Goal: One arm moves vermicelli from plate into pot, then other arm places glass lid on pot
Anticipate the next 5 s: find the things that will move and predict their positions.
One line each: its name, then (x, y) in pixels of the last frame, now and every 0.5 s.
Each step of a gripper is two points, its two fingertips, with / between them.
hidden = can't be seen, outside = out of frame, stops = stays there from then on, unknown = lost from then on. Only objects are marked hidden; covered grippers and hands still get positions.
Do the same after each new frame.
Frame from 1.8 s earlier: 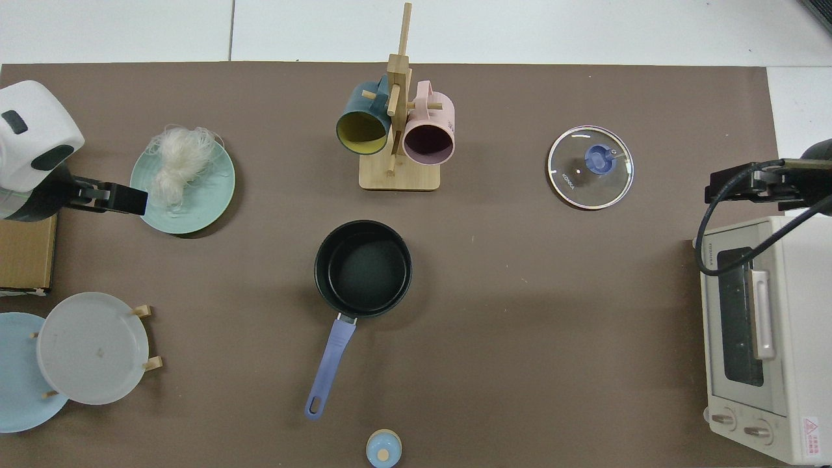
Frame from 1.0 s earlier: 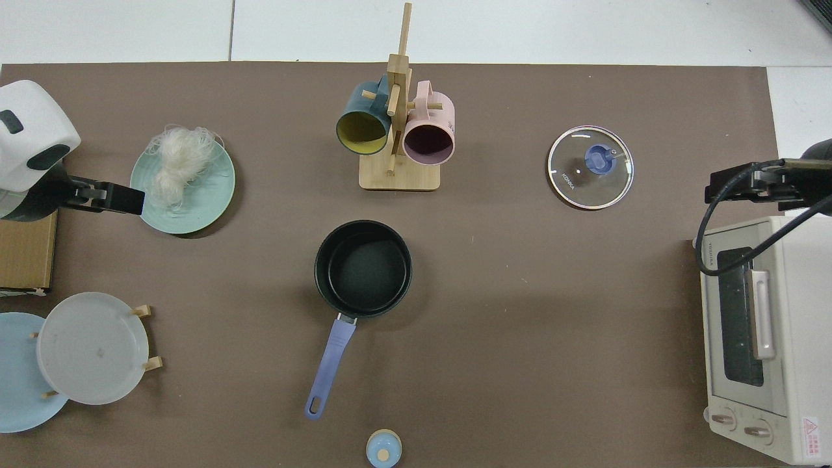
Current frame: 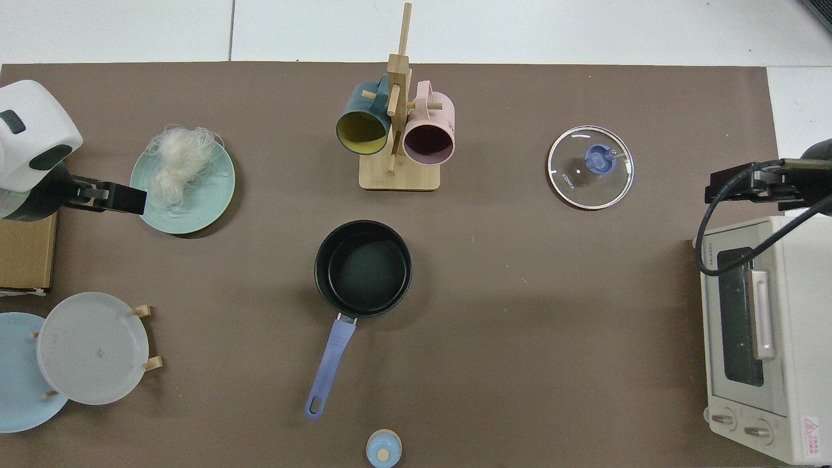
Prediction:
white vermicelli bundle: (181, 165) (181, 165) (181, 165) (181, 165) (181, 165) (181, 165) (182, 165) (168, 159) (177, 175) (236, 204) (330, 257)
robot's left gripper: (137, 205)/(66, 196) (141, 176)/(73, 168) (166, 158)/(108, 153) (197, 163)/(148, 159) (202, 162)/(154, 158) (201, 160)/(153, 156) (204, 162)/(164, 159) (184, 157)/(162, 154) (176, 167)/(150, 163) (258, 198)/(234, 197) (362, 245)/(339, 247)
robot's right gripper: (785, 203)/(716, 195) (785, 203)/(716, 195) (785, 203)/(716, 195) (784, 202)/(714, 195) (778, 188)/(709, 181) (739, 155)/(676, 149) (693, 135)/(637, 132) (650, 133)/(599, 131) (631, 140)/(583, 139) (628, 146)/(582, 146) (622, 151)/(583, 151)

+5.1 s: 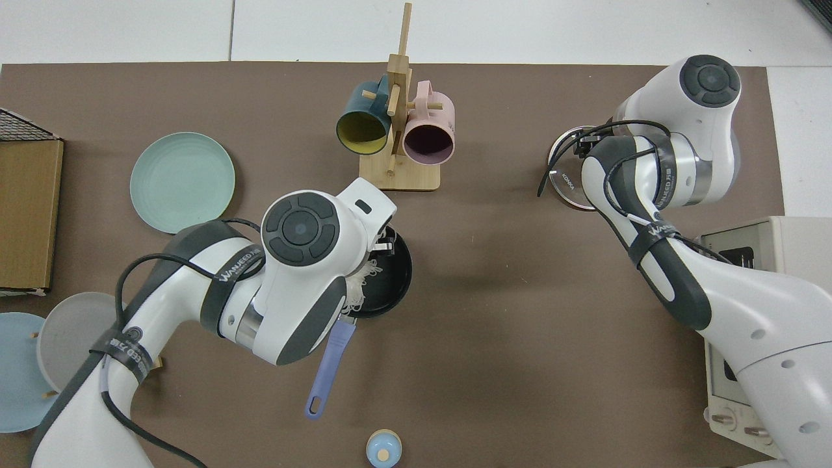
glass lid with blue knob: (590, 168) (590, 168) (606, 162) (658, 213) (551, 251) (444, 277) (382, 274) (367, 269) stops
robot's left gripper: (370, 254)/(347, 256) (367, 261)/(345, 264) (341, 228)/(289, 238) (209, 200)/(152, 201) (197, 198)/(139, 198) (161, 200)/(94, 201) (155, 197)/(86, 196) (144, 192)/(74, 186) stops
robot's right gripper: (617, 151)/(587, 152) (616, 151)/(588, 151) (633, 144)/(603, 145) (693, 191)/(655, 191) (588, 231)/(549, 229) (469, 261)/(432, 259) (390, 266)/(357, 264) (381, 254)/(349, 252) stops

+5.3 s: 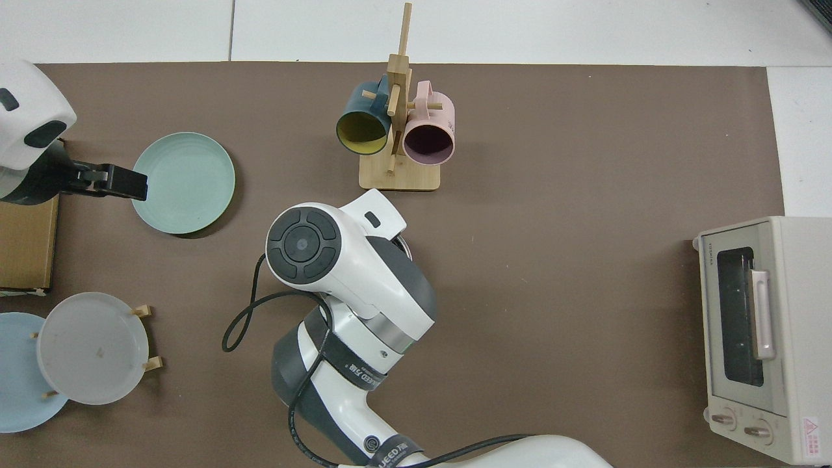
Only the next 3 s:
robot's right gripper: (382, 255)/(345, 252) (408, 242)/(354, 234) (564, 190)/(499, 179) (700, 170)/(633, 159) (726, 188)/(663, 179) (720, 235)/(658, 227) (742, 216)/(678, 206)

